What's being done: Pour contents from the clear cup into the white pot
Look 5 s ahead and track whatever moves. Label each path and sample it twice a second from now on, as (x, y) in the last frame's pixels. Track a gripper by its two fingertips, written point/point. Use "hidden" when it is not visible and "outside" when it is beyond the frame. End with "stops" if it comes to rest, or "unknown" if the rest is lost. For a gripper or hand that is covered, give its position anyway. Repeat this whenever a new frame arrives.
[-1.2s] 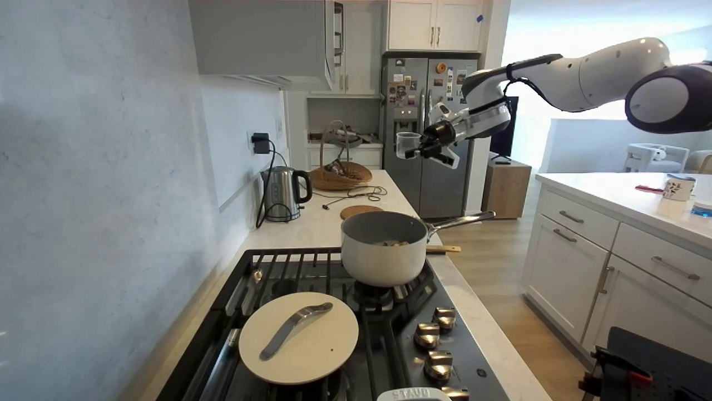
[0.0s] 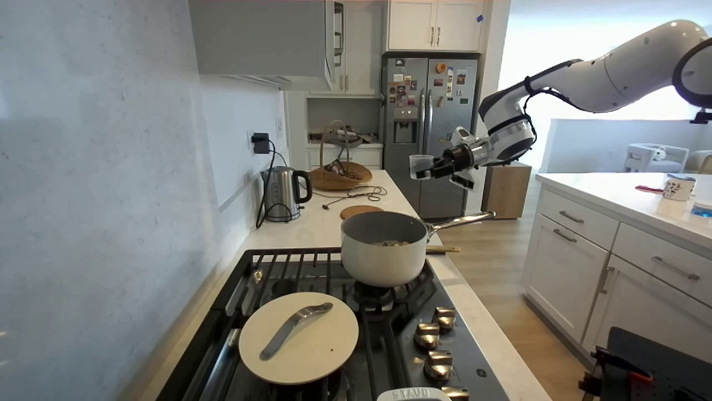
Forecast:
clear plastic cup: (422, 167) (422, 178) (429, 184) (432, 194) (431, 206) (429, 212) (428, 218) (428, 221) (426, 224) (424, 227) (423, 228)
gripper: (408, 173)/(415, 178) (408, 184)/(413, 189) (417, 189)/(421, 194) (421, 198)/(425, 203) (420, 212)/(424, 218) (419, 218)/(422, 224) (418, 222)/(421, 230) (419, 226)/(421, 233) (419, 229)/(421, 237) (419, 224)/(423, 235) (418, 221)/(422, 233)

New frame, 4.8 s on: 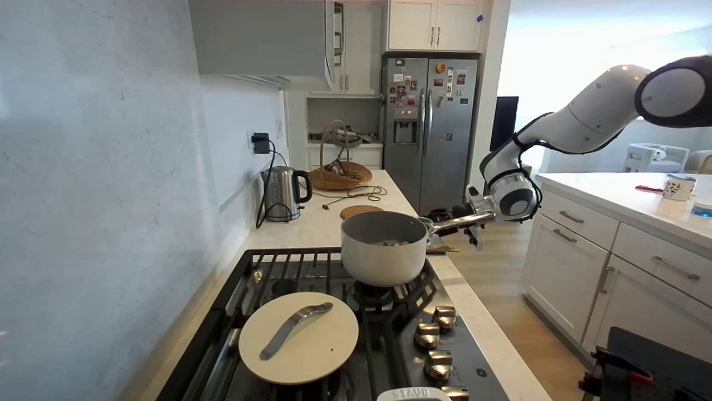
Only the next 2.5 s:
gripper: (419, 222)/(422, 234) (414, 214)/(418, 227) (411, 199)/(416, 213) (413, 168)/(421, 186) (416, 146)/(428, 166) (420, 141)/(434, 160)

